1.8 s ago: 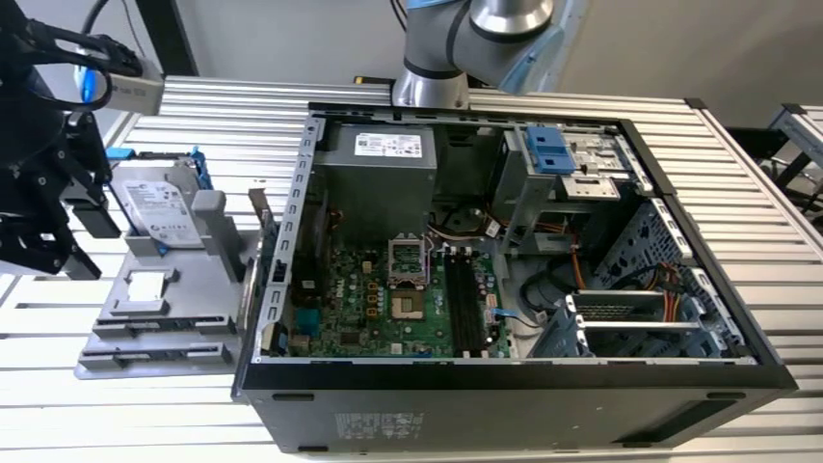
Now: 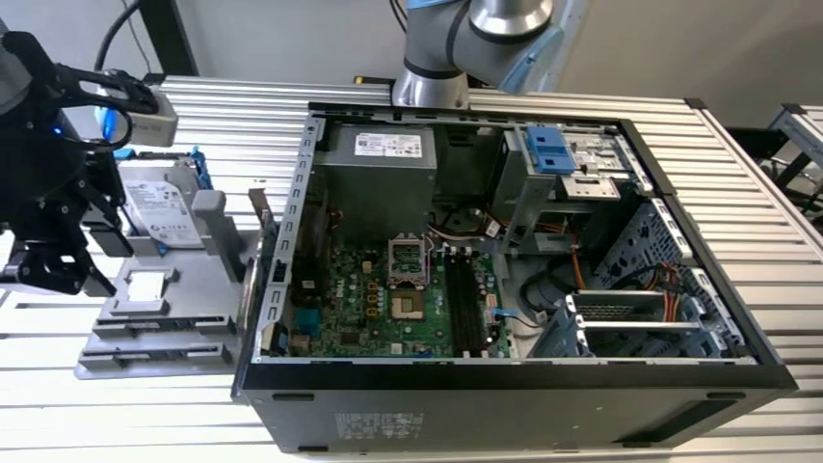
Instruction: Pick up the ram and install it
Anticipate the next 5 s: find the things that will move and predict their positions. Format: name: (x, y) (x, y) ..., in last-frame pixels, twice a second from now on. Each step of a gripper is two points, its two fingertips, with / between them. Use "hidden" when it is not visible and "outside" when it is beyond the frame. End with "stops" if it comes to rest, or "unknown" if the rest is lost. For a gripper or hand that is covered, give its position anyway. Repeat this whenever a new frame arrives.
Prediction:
gripper: (123, 225)/(85, 308) (127, 231)/(89, 313) (130, 236)/(93, 318) (132, 243)/(96, 325) (134, 252)/(98, 334) (137, 258)/(102, 340) (140, 263)/(106, 344) (143, 268)/(111, 348) (146, 272)/(115, 352) (148, 276)/(117, 356) (150, 282)/(120, 361)

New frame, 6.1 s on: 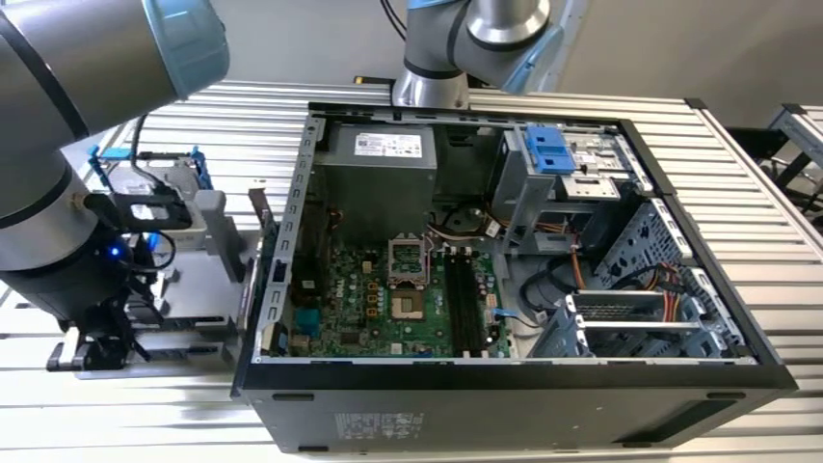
gripper: (154, 298)/(125, 377) (156, 303)/(128, 382) (158, 307)/(131, 385) (161, 310)/(134, 388) (162, 312)/(136, 389) (162, 312)/(136, 389) (154, 353)/(154, 353) stops

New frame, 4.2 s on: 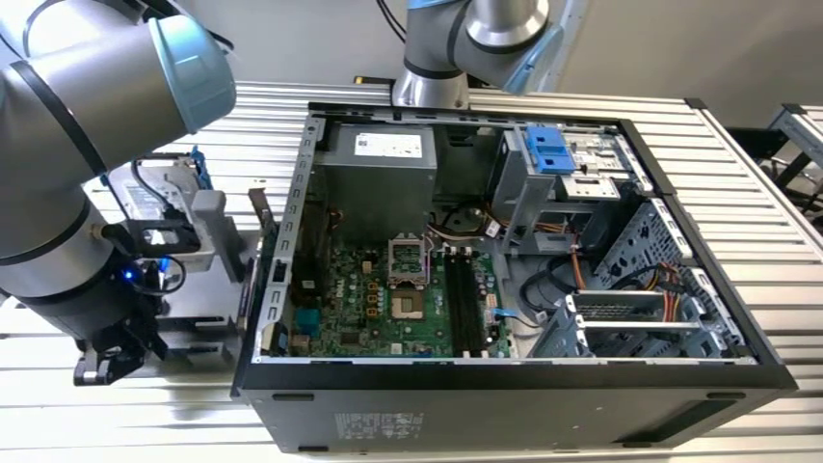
RAM stick: (153, 355) (152, 353) (150, 350) (145, 345) (140, 339) (134, 334) (128, 327) (121, 319) (114, 309) (104, 296) (96, 287)
gripper: (154, 353)/(154, 353) (154, 353)/(154, 353) (150, 348)/(150, 348) (145, 342)/(145, 342) (141, 337)/(141, 337) (136, 332)/(136, 332) (130, 324)/(130, 324) (123, 316)/(123, 316) (114, 306)/(114, 306) (103, 293)/(103, 293) (96, 284)/(96, 284)

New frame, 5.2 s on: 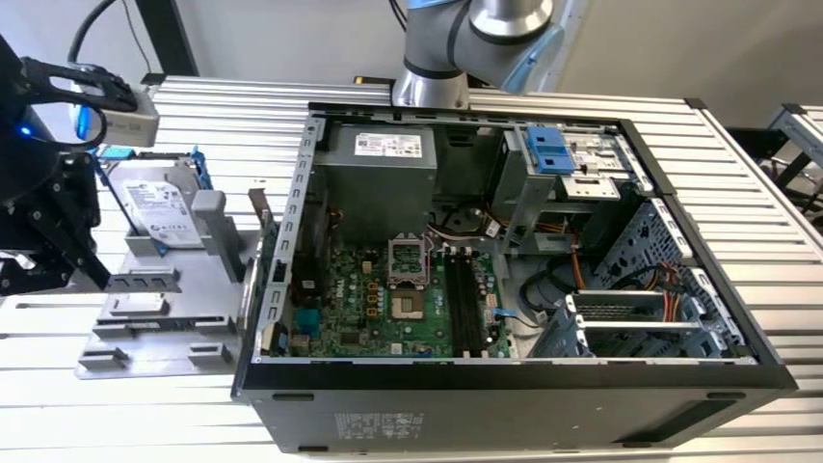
RAM stick: (93, 283) (83, 271) (74, 258) (70, 251) (70, 247) (70, 243) (75, 240) (88, 240) (102, 240) (115, 240) (116, 237)
gripper: (94, 281)/(94, 281) (87, 269)/(87, 269) (79, 255)/(79, 255) (72, 241)/(72, 241) (71, 237)/(71, 237) (71, 237)/(71, 237) (84, 237)/(84, 237) (104, 238)/(104, 238) (124, 238)/(124, 238) (124, 238)/(124, 238) (121, 232)/(121, 232)

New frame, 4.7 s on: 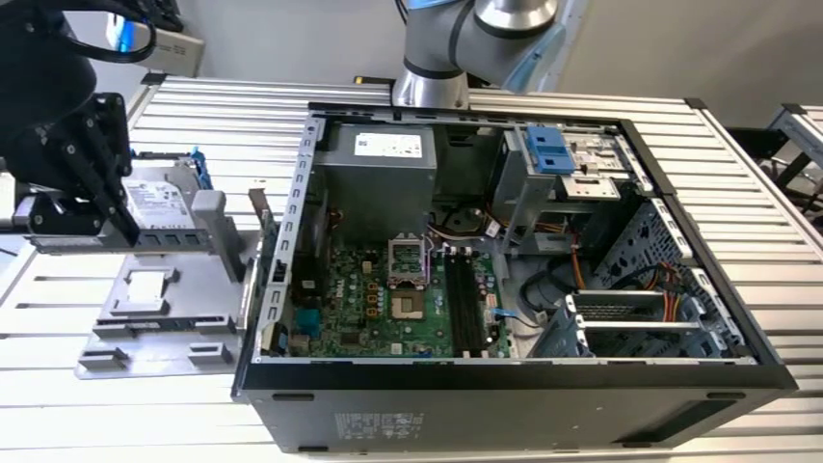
RAM stick: (121, 240) (114, 235) (111, 230) (130, 230) (152, 230) (179, 230) (205, 230) (232, 230) (259, 230) (287, 231) (316, 231)
gripper: (124, 237)/(124, 237) (117, 227)/(117, 227) (117, 226)/(117, 226) (133, 226)/(133, 226) (158, 226)/(158, 226) (186, 227)/(186, 227) (215, 227)/(215, 227) (242, 227)/(242, 227) (268, 227)/(268, 227) (294, 228)/(294, 228) (321, 228)/(321, 228)

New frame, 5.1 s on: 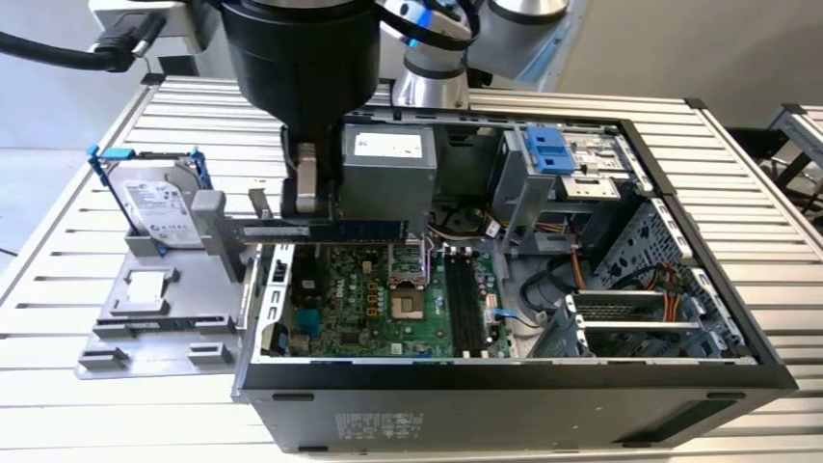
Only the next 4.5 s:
RAM stick: (321, 231) (350, 231) (378, 231) (406, 231) (434, 232) (462, 232) (490, 233) (518, 233) (536, 233) (549, 234)
gripper: (327, 228)/(327, 228) (356, 229)/(356, 229) (385, 229)/(385, 229) (413, 230)/(413, 230) (440, 230)/(440, 230) (468, 231)/(468, 231) (495, 231)/(495, 231) (522, 231)/(522, 231) (547, 232)/(547, 232) (552, 232)/(552, 232)

